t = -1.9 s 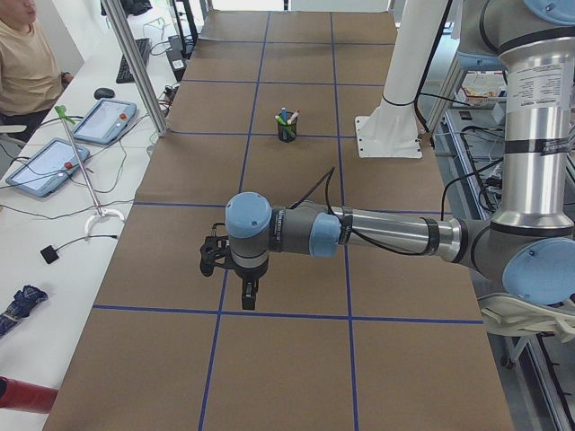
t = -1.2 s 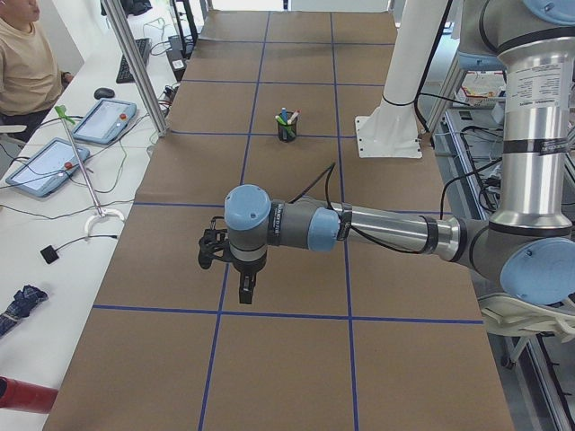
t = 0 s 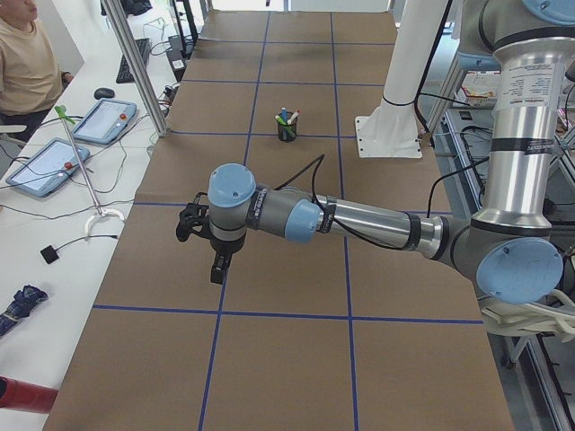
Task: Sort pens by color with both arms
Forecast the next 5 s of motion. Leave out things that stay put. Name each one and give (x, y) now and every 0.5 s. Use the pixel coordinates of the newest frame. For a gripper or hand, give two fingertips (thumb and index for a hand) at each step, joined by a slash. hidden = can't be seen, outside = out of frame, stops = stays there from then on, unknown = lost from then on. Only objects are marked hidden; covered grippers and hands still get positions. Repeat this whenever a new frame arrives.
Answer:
robot's left gripper: (220, 278)/(230, 248) (206, 266)/(222, 238) (202, 240)/(221, 217) (205, 222)/(221, 198) (210, 206)/(223, 182) stops
robot's right gripper: (268, 7)/outside (261, 13)/(256, 4) (254, 33)/(244, 25) (255, 49)/(246, 43) (262, 67)/(255, 62) (275, 82)/(269, 75) (282, 102)/(276, 93) (285, 110)/(279, 103) (286, 111)/(281, 105) (288, 112)/(283, 107) (289, 113)/(285, 109)

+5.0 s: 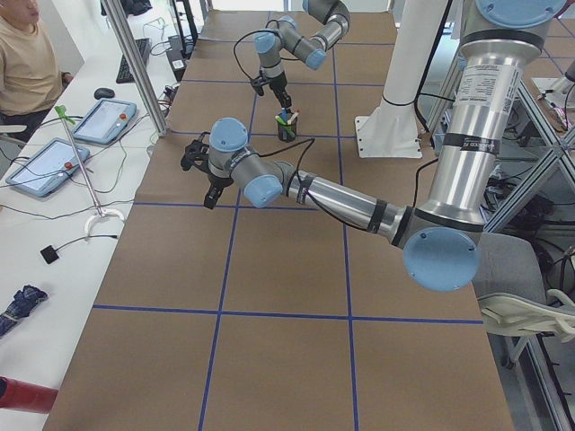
blue marker pen: (286, 123) (286, 123) (286, 123) (286, 123) (282, 104) (260, 83) (240, 70) (236, 80) (233, 90) (233, 97) (235, 102)
robot's right gripper: (289, 113)/(285, 109) (287, 114)/(284, 111) (286, 115)/(284, 112) (287, 112)/(285, 110) (288, 94)/(286, 92) (271, 69)/(269, 68) (246, 59)/(245, 57) (235, 78)/(235, 75) (242, 90)/(242, 88) (244, 98)/(244, 96) (244, 100)/(245, 97)

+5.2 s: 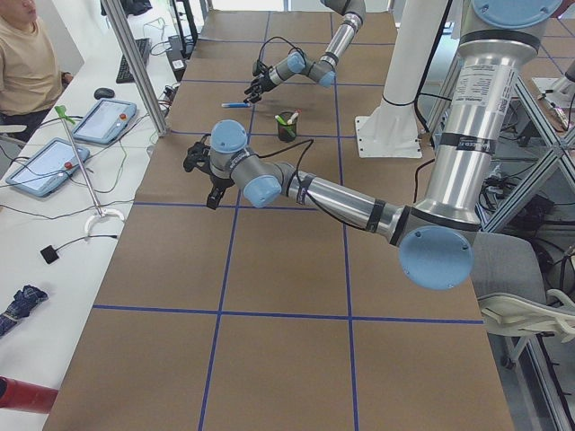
robot's left gripper: (215, 205)/(227, 182) (213, 198)/(225, 175) (216, 177)/(225, 155) (227, 149)/(233, 128) (251, 123)/(255, 105) (273, 107)/(274, 93) (288, 110)/(289, 99) (297, 113)/(298, 104) (300, 115)/(301, 107) (300, 117)/(301, 110) (300, 118)/(301, 112)
robot's right gripper: (244, 101)/(245, 95) (244, 102)/(244, 90) (241, 86)/(241, 75) (240, 59)/(237, 49) (238, 45)/(234, 36) stops

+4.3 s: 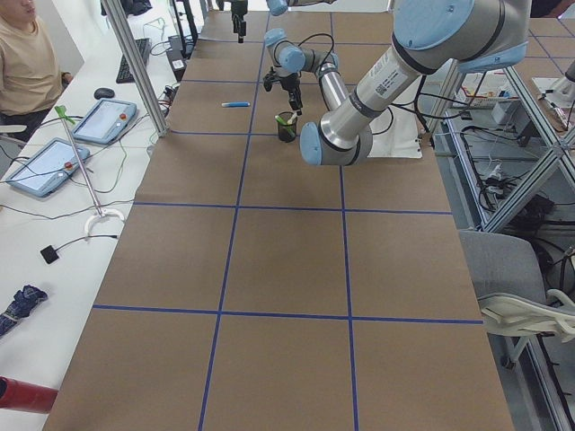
white marker with red cap: (289, 124) (289, 122) (289, 120) (287, 115) (280, 100) (273, 86) (253, 87) (232, 94) (228, 101) (228, 107) (228, 113)
robot's left gripper: (300, 116)/(301, 109) (300, 118)/(301, 112) (301, 115)/(301, 112) (302, 108)/(302, 105) (305, 90)/(305, 87) (293, 80)/(293, 77) (269, 86)/(269, 83) (246, 96)/(246, 94) (233, 104)/(234, 101) (237, 112)/(237, 110) (241, 113)/(241, 110)

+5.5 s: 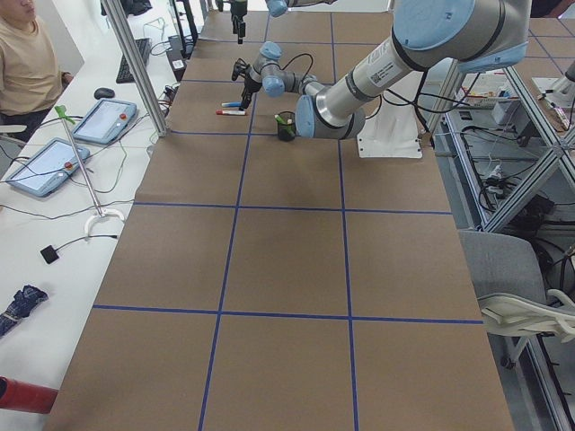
robot's left gripper: (241, 110)/(243, 97) (247, 95)/(249, 81) (253, 102)/(257, 88) (248, 120)/(256, 107) (234, 146)/(246, 131) (231, 153)/(244, 137) stops
robot's right gripper: (241, 44)/(236, 35) (241, 44)/(236, 34) (242, 51)/(239, 42) (248, 70)/(247, 60) (256, 95)/(256, 83) (267, 118)/(266, 104) (277, 123)/(274, 110) (275, 119)/(274, 113) (275, 119)/(273, 112) (276, 120)/(275, 113) (279, 121)/(278, 115)

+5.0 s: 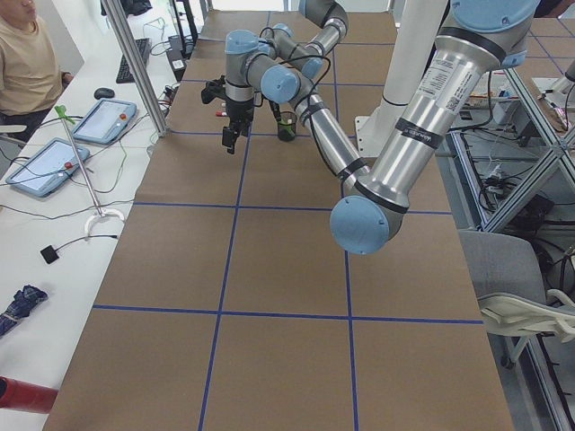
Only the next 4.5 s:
green highlighter pen: (287, 127) (285, 118) (282, 110) (280, 102) (260, 104) (238, 107) (222, 109) hidden hidden (247, 129)
human hand on the left: outside outside outside (33, 120)/(35, 127) (30, 89)/(33, 91) (27, 56)/(32, 53) (22, 28)/(28, 22) (9, 18)/(15, 14) outside outside
robot's right gripper: (279, 121)/(277, 115) (279, 119)/(278, 117) (279, 114)/(278, 112) (274, 93)/(273, 91) (255, 83)/(255, 81) (236, 90)/(236, 87) (226, 102)/(227, 99) (221, 99)/(223, 96) (222, 105)/(223, 102) (225, 111)/(228, 106)

